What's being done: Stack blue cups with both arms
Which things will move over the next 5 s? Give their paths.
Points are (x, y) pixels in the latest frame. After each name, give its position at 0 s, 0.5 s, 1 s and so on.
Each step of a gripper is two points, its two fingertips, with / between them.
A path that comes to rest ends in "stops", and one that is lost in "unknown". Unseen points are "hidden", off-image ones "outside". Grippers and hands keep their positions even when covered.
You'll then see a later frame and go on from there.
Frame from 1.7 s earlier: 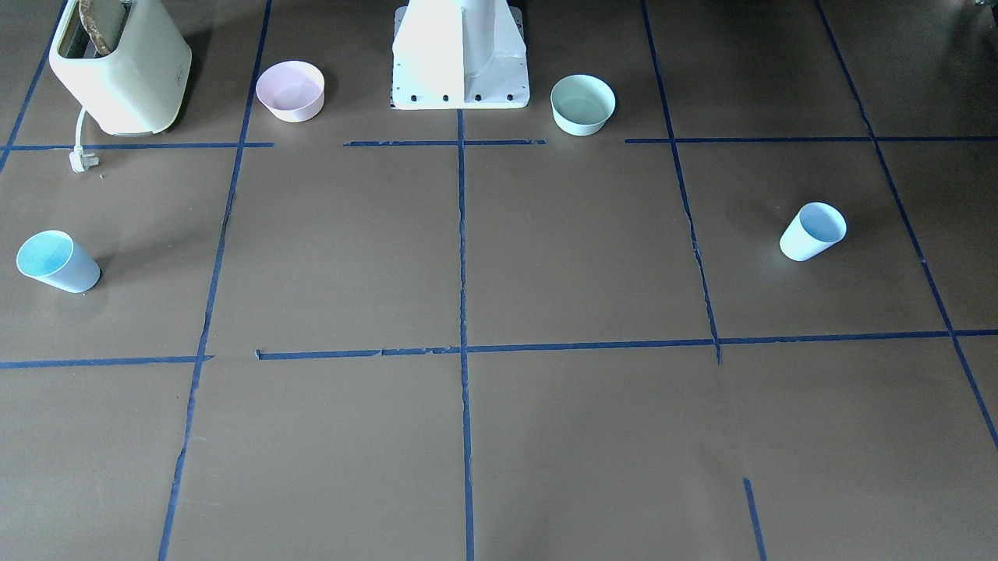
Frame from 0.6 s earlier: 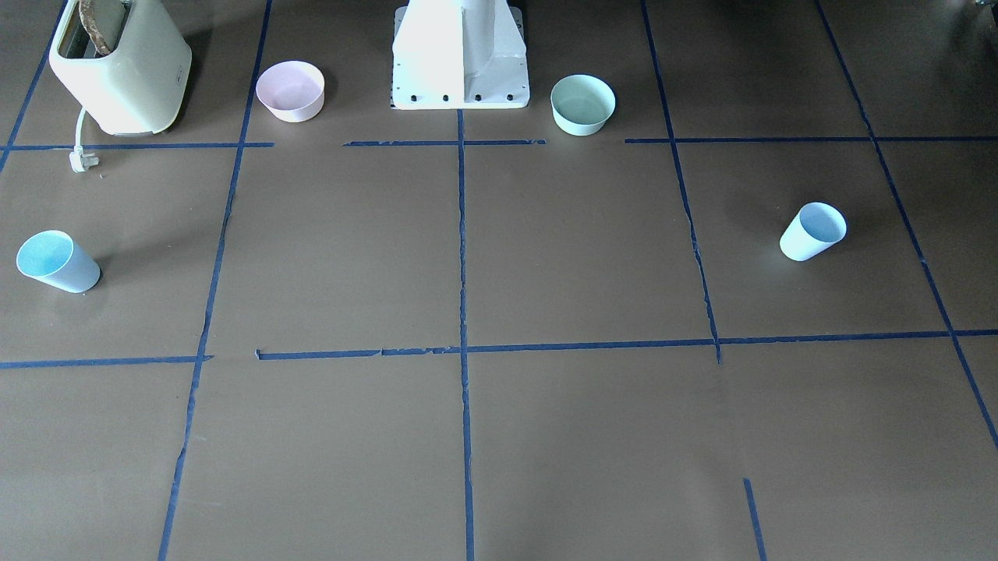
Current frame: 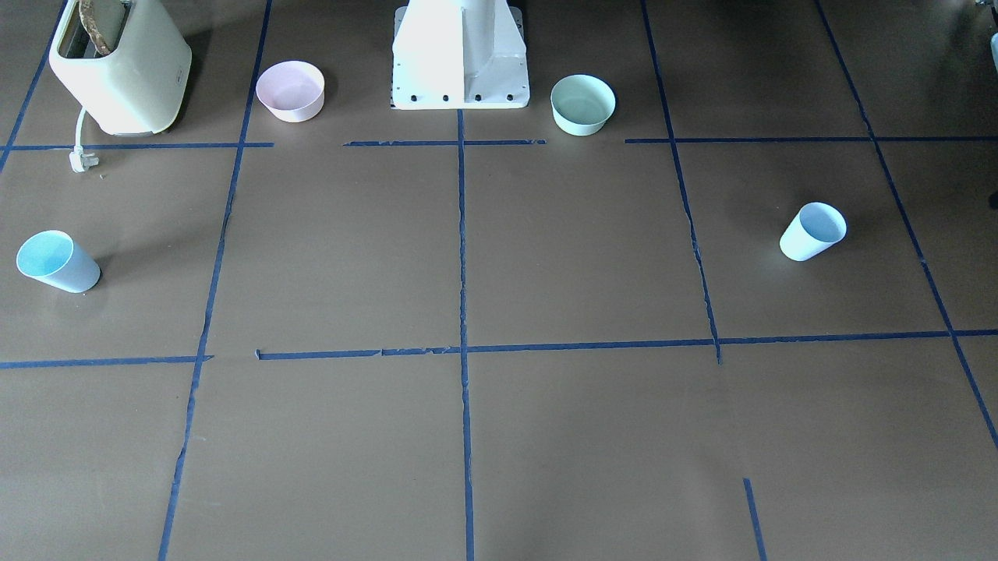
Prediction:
light blue cup: (812, 231) (812, 231) (812, 231) (812, 231) (811, 231) (741, 240) (660, 251) (591, 254) (540, 245) (488, 235) (469, 232)
robot's left gripper: outside/(990, 207) (937, 234)/(885, 223) (889, 227)/(840, 224) (861, 229)/(817, 229) (824, 237)/(815, 238) (803, 238)/(801, 238) (728, 271)/(725, 271) (563, 254)/(561, 254) (484, 239)/(481, 239) (486, 238)/(471, 239) (519, 221)/(463, 219)

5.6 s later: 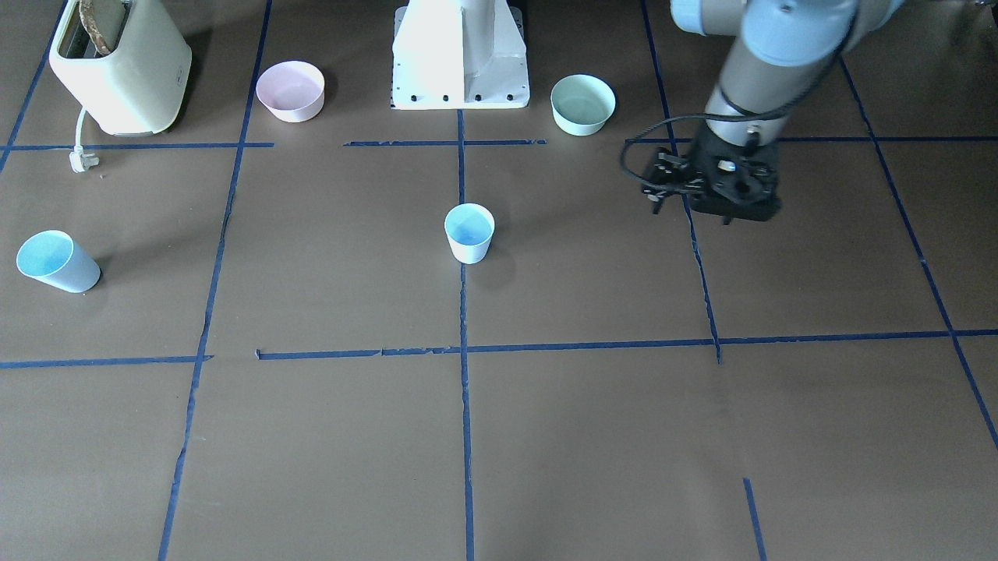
light blue cup: (58, 262) (58, 262) (58, 262) (58, 262) (58, 262) (58, 262) (57, 261) (57, 261) (79, 258) (158, 252) (236, 246)
robot's left gripper: (727, 223)/(662, 213) (968, 230)/(901, 215) outside outside stops
robot's right gripper: outside outside outside outside (1, 251)/outside (11, 265)/outside (34, 273)/outside (34, 279)/outside (24, 284)/(21, 284) (60, 303)/(57, 304) (186, 266)/(183, 266)

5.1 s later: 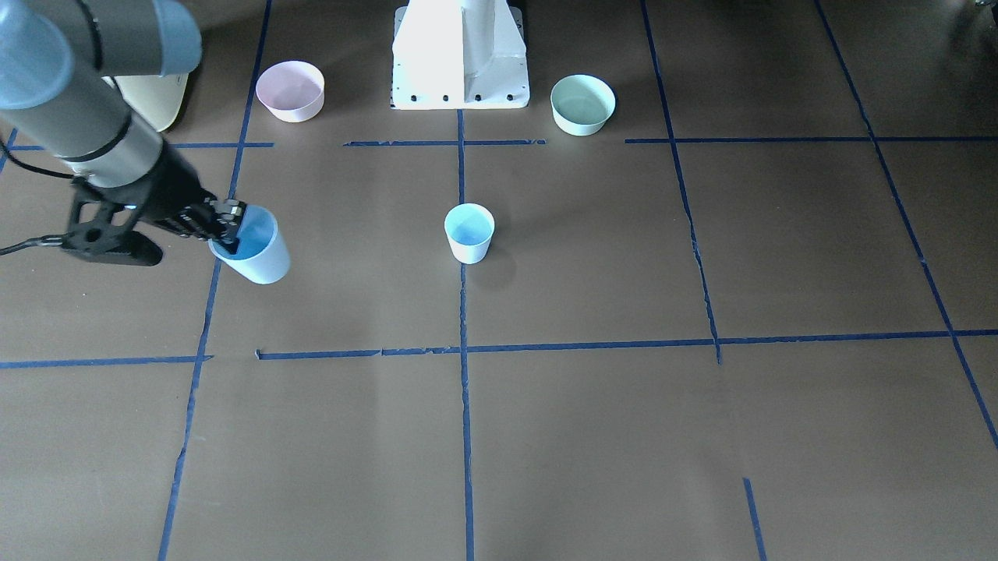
light blue cup: (251, 245) (337, 229) (423, 213) (466, 210) (468, 219) (469, 228) stops
robot's left gripper: outside outside outside outside outside outside outside outside outside outside outside/(996, 155)
robot's right gripper: (225, 258)/(222, 258) (384, 222)/(382, 222) (438, 213)/(436, 212) (444, 210)/(441, 210) (451, 210)/(436, 207) (455, 219)/(400, 212) (299, 280)/(230, 279) (23, 286)/outside outside outside outside

